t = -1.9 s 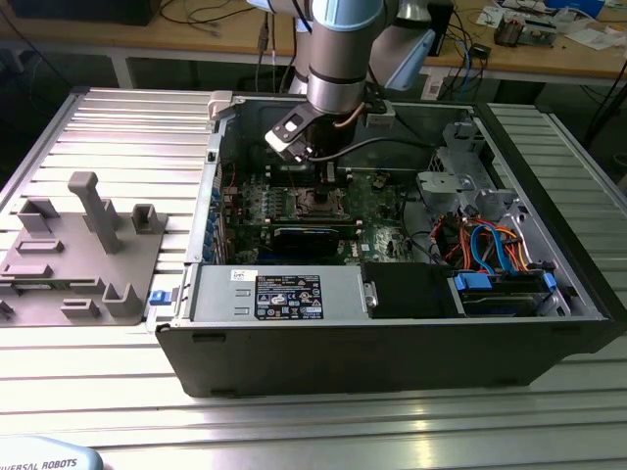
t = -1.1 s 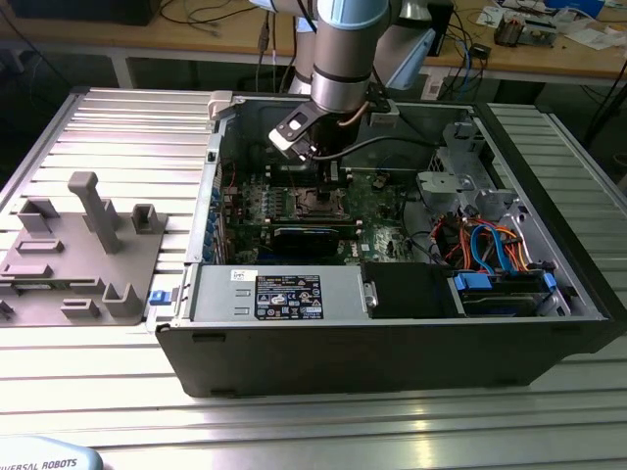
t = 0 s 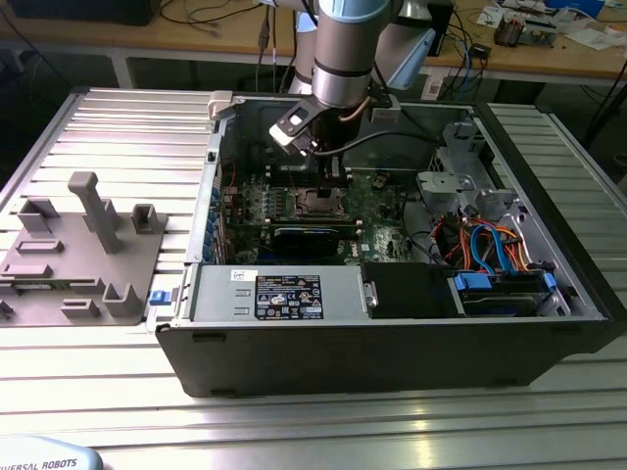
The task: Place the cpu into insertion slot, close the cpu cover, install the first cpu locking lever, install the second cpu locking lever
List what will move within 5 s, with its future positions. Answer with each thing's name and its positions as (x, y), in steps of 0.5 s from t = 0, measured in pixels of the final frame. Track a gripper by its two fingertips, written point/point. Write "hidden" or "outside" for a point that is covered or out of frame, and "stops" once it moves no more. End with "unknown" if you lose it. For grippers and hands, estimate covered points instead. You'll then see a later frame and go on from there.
gripper: (324, 194)/(324, 194) (324, 192)/(324, 191) (324, 191)/(324, 190) (324, 190)/(324, 190) (325, 189)/(324, 189) (325, 189)/(325, 188) (325, 188)/(325, 187) (325, 185)/(325, 185) stops

